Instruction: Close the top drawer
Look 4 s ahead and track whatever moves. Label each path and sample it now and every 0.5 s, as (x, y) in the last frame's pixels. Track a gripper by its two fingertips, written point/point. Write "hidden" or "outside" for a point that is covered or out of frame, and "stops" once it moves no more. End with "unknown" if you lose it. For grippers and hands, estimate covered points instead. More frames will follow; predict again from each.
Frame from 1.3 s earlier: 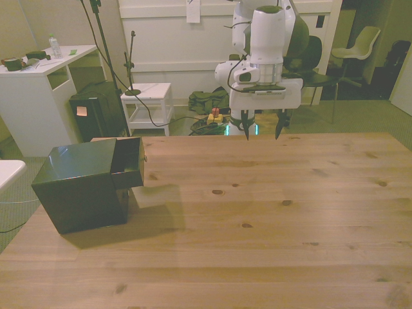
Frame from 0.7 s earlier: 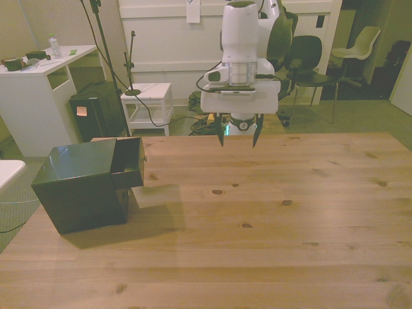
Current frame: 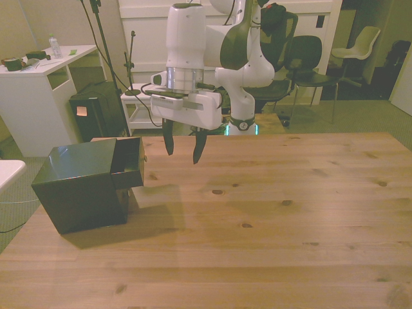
small black drawer: (113, 165) (113, 165) (113, 165) (110, 166) (107, 166) (102, 166) (88, 168) (84, 169) (84, 169)
gripper: (171, 152)/(194, 160) (168, 152)/(185, 160) (163, 157)/(168, 160) (159, 158)/(159, 158) (146, 154)/(146, 154) (139, 152)/(139, 152) (126, 152)/(126, 152) (123, 152)/(123, 152) (154, 157)/(154, 157)

